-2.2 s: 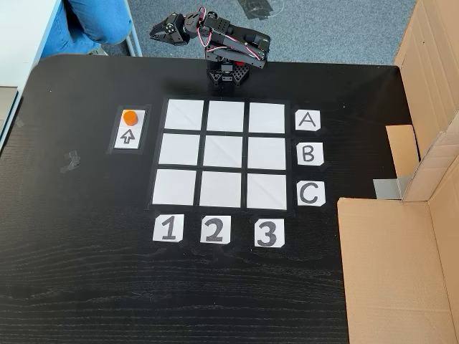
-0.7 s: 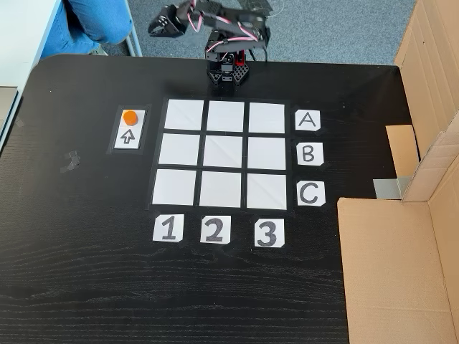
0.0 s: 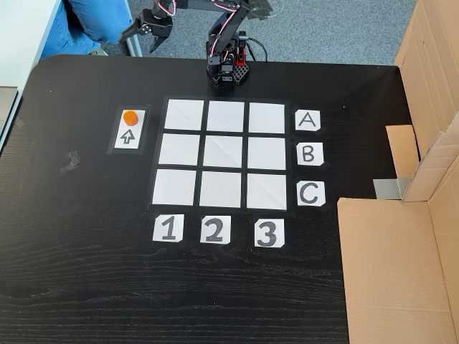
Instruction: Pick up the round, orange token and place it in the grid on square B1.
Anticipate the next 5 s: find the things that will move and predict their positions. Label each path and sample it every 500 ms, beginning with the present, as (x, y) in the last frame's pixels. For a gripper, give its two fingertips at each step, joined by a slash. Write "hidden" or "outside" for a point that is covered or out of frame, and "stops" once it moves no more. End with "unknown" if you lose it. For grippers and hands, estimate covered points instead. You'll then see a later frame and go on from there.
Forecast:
round orange token: (130, 118) (130, 118) (130, 118) (130, 118) (130, 118) (130, 118) (130, 118) (130, 118) (130, 117) (133, 113) (140, 98)
gripper: (150, 53)/(147, 36) (148, 63)/(141, 40) (140, 82)/(132, 60) (143, 101)/(131, 79) (141, 107)/(129, 84) (144, 110)/(133, 88) (143, 115)/(132, 92) (142, 117)/(131, 95) (141, 119)/(139, 113) (138, 117)/(135, 111) (131, 96)/(128, 90)

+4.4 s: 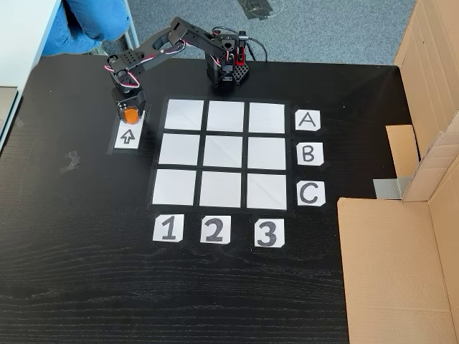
round orange token: (131, 115) (138, 101) (146, 87) (164, 105) (170, 126) (176, 140) (179, 143) stops
gripper: (140, 119)/(138, 113) (131, 102)/(128, 96) (151, 91)/(146, 86) (170, 106)/(164, 101) (179, 129)/(172, 126) (185, 143)/(178, 139) (187, 145)/(180, 141) (189, 139)/(166, 124) (163, 108)/(140, 84) (136, 32)/(139, 21) (155, 39)/(155, 39)

